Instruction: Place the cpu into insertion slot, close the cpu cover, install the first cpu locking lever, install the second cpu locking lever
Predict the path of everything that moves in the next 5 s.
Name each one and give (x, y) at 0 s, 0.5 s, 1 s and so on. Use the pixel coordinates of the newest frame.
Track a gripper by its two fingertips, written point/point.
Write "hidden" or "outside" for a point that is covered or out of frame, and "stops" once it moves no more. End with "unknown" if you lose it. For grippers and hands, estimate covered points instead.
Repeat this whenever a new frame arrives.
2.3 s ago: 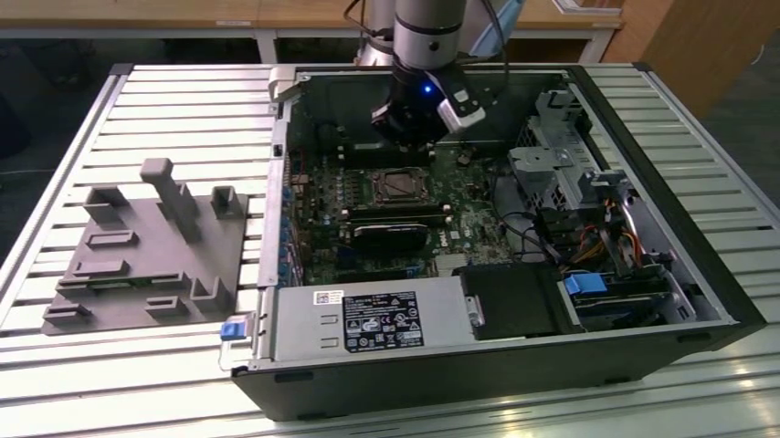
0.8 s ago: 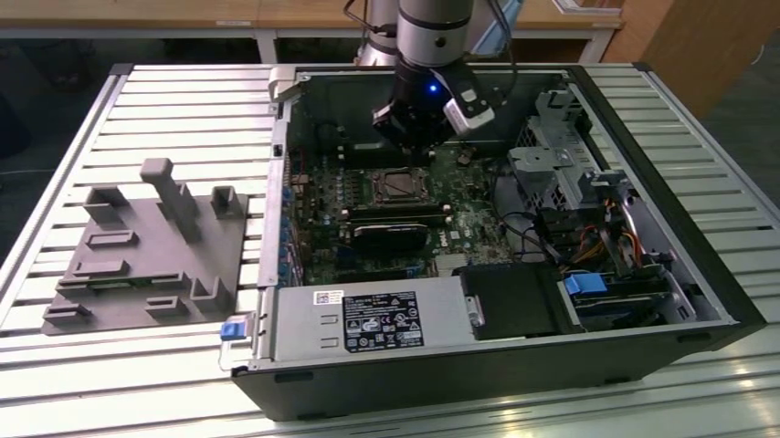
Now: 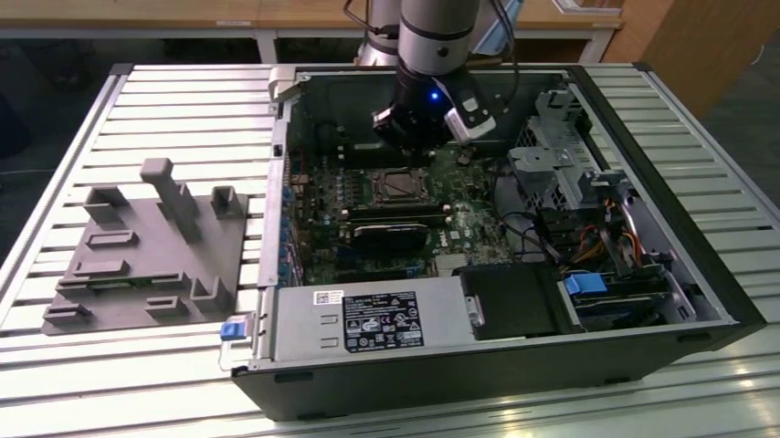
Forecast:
gripper: (421, 185)/(420, 185) (422, 188)/(421, 188) (424, 196)/(423, 196) (424, 201)/(424, 201) (424, 206)/(424, 206) (414, 209)/(413, 209) (410, 212)/(410, 212) (402, 216)/(401, 216) (398, 220)/(397, 220) stops

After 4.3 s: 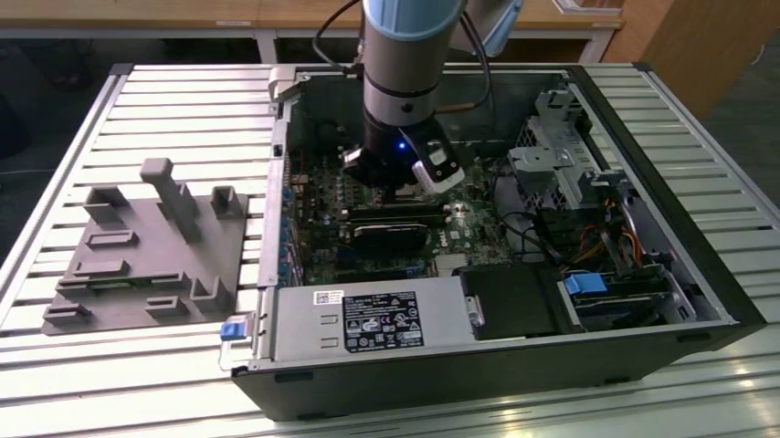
gripper: (397, 222)/(397, 222) (396, 223)/(395, 223) (394, 223)/(393, 223) (393, 224)/(392, 224) (392, 223)/(391, 223) (390, 223)/(390, 223) (385, 226)/(385, 226) stops

